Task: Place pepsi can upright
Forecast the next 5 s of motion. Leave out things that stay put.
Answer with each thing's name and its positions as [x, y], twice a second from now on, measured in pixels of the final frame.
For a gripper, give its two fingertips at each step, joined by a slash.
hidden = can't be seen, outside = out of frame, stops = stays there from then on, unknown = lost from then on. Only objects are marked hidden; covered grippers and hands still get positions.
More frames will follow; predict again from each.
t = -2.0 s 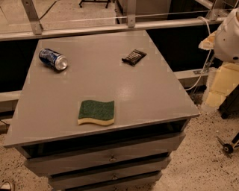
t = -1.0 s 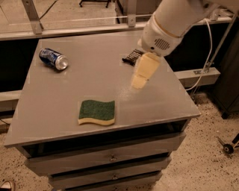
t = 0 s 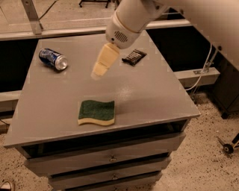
blue Pepsi can: [53, 59] [53, 59] [53, 59] [53, 59] [53, 59] [53, 59] [53, 59] [53, 59] [55, 54] [58, 54] [62, 54]
robot gripper: [95, 77]/[108, 39] [70, 70]/[87, 35] [45, 62]/[67, 32] [39, 62]/[63, 34] [35, 64]/[62, 40] [36, 70]/[60, 44] [38, 72]/[57, 48] [40, 68]/[51, 51] [41, 61]/[52, 45] [43, 57]/[54, 42] [44, 54]/[57, 39]

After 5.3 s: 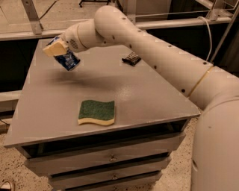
blue Pepsi can: [64, 54] [66, 52] [66, 53] [67, 54] [69, 57] [75, 68] [79, 72] [80, 70] [80, 65] [75, 57] [66, 51]
robot gripper: [44, 51]/[59, 37] [48, 48]/[62, 34] [48, 50]/[62, 34] [49, 51]/[63, 36] [51, 54]/[65, 39] [57, 64]/[70, 49] [62, 68]/[75, 53] [62, 73]/[78, 52] [70, 82]/[87, 52] [78, 90]/[94, 53] [81, 90]/[96, 53]

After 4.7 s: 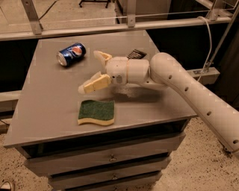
blue Pepsi can: [71, 54] [62, 49] [53, 43] stops
robot gripper: [79, 90]/[94, 53] [83, 89]/[97, 53] [87, 87]/[99, 52] [90, 82]/[102, 48] [93, 76]/[104, 42] [92, 66]/[105, 34] [90, 56]/[103, 26] [86, 53]/[96, 23] [82, 50]/[90, 19] [90, 55]/[95, 19] [91, 66]/[92, 27]

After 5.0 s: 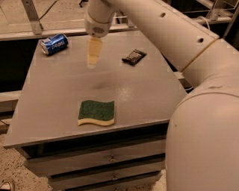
blue Pepsi can: [54, 44] [55, 44] [54, 44] [55, 45] [55, 45] [55, 44] [55, 44] hidden [63, 44] [64, 44] [64, 41]
robot gripper: [91, 66]/[92, 27] [88, 67]/[78, 30] [83, 62]/[65, 29] [78, 58]/[57, 30] [72, 56]/[52, 31] [67, 54]/[48, 33] [61, 54]/[46, 35] [61, 54]/[47, 37] [62, 54]/[52, 40] [63, 53]/[54, 40] [62, 50]/[54, 38]

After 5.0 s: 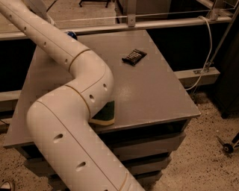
blue Pepsi can: [64, 41] [71, 29] [81, 19] [97, 15] [111, 18] [111, 15] [110, 12] [114, 7] [117, 5] [119, 4] hidden
robot gripper: [62, 50]/[54, 38] [70, 38]/[61, 26] [84, 27]/[74, 16] [100, 26]/[87, 12] [115, 31]/[101, 16] [115, 27]/[100, 13] [114, 24]/[100, 10] [119, 18]/[104, 4] [123, 16]/[107, 3] [126, 14]/[110, 1] outside

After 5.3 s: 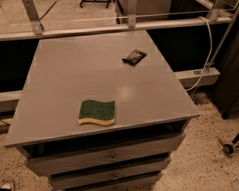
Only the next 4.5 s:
blue Pepsi can: hidden hidden hidden hidden hidden [134, 2] [133, 9] [131, 20] [129, 29] [129, 33]
robot gripper: outside [132, 1]/[125, 0] outside outside outside [130, 0]/[130, 0] [126, 10]/[128, 4] [124, 26]/[127, 15] [123, 37]/[128, 26] [123, 43]/[130, 31]

